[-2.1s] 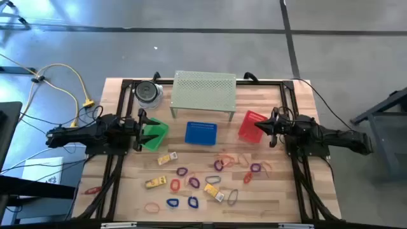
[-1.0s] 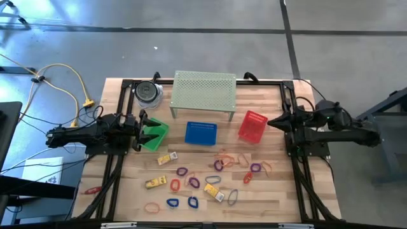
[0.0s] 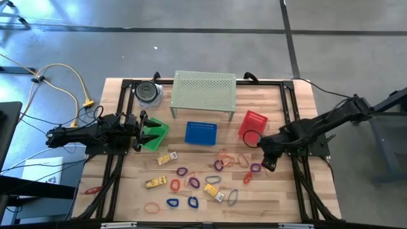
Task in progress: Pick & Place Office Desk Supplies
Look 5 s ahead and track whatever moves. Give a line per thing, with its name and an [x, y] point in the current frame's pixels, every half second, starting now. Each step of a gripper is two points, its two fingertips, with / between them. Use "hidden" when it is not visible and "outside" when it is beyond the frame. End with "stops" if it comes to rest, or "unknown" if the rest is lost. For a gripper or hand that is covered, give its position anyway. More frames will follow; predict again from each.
robot's right gripper: [264, 161]/[264, 161] [267, 161]/[270, 157] [268, 165]/[274, 158] [269, 165]/[276, 158] [269, 167]/[274, 161] [269, 164]/[269, 164] [269, 158]/[269, 158] [254, 150]/[254, 150] [254, 128]/[254, 128] [257, 116]/[257, 116] [255, 119]/[255, 119]

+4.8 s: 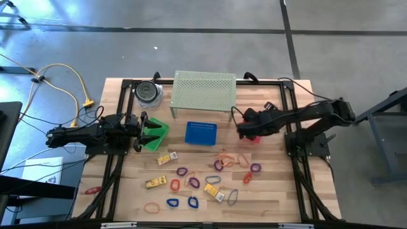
robot's left gripper: [162, 129]/[161, 138] [162, 129]/[161, 138] [162, 129]/[161, 138] [159, 124]/[157, 134] [167, 132]/[164, 144] [183, 153]/[180, 164] [187, 154]/[185, 165] [184, 160]/[178, 177] [178, 151]/[177, 167] [176, 148]/[180, 163] [185, 152]/[189, 166]
robot's right gripper: [256, 117]/[256, 117] [256, 121]/[256, 121] [251, 124]/[255, 119] [246, 126]/[251, 120] [237, 140]/[242, 132] [238, 147]/[242, 139] stops

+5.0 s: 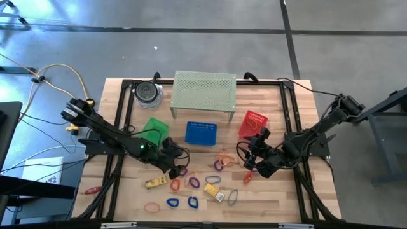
robot's left gripper: [185, 152]/[189, 166] [192, 148]/[194, 164] [182, 160]/[179, 175] [178, 155]/[177, 170] [174, 149]/[177, 163] [173, 151]/[176, 164] [173, 147]/[178, 160] [172, 148]/[178, 161] [169, 149]/[174, 162] stops

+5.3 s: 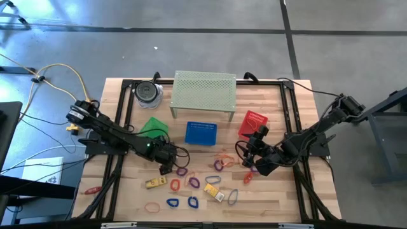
white eraser in yellow sleeve: hidden hidden hidden hidden hidden hidden hidden hidden [162, 147] [155, 141] [148, 139]
robot's left gripper: [169, 149]/[172, 163] [169, 152]/[172, 165] [169, 154]/[172, 163] [170, 155]/[172, 162] [170, 155]/[172, 161] [174, 157]/[175, 161] [174, 148]/[175, 153] [163, 142]/[166, 147] [168, 143]/[170, 147] [160, 135]/[162, 140] [150, 134]/[153, 139]

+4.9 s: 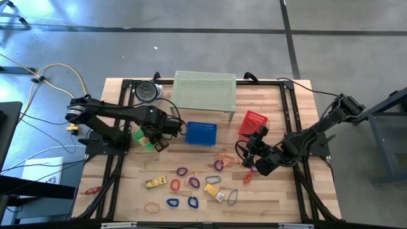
white eraser in yellow sleeve: [149, 138] [146, 142] [145, 142] [142, 138] [141, 130] [139, 123] [135, 124] [141, 129] [148, 134] stops
robot's left gripper: [150, 134]/[153, 138] [149, 138]/[152, 142] [149, 138]/[152, 143] [147, 134]/[149, 138] [146, 123]/[149, 127] [141, 116]/[144, 120] [142, 113]/[145, 117] [147, 122]/[151, 125] [150, 129]/[154, 132] stops
robot's right gripper: [236, 143]/[240, 135] [235, 143]/[240, 135] [235, 143]/[240, 135] [235, 145]/[240, 136] [235, 146]/[240, 137] [235, 146]/[240, 137] [235, 146]/[240, 137] [235, 147]/[239, 138] [232, 149]/[235, 140] [231, 149]/[235, 140] [231, 152]/[234, 144]

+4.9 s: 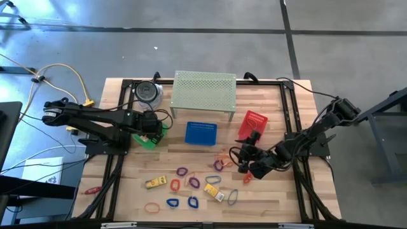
robot's left gripper: [150, 127]/[154, 130] [150, 127]/[154, 130] [150, 124]/[157, 129] [172, 134]/[176, 142] [183, 154]/[186, 164] [189, 161]/[192, 171] stops
robot's right gripper: [231, 151]/[234, 142] [230, 156]/[233, 147] [230, 157]/[233, 148] [228, 158]/[231, 149] [226, 157]/[227, 149] [224, 157]/[225, 149] [222, 155]/[223, 147] [222, 154]/[222, 149] [222, 152]/[222, 152] [222, 153]/[222, 153] [222, 157]/[222, 157]

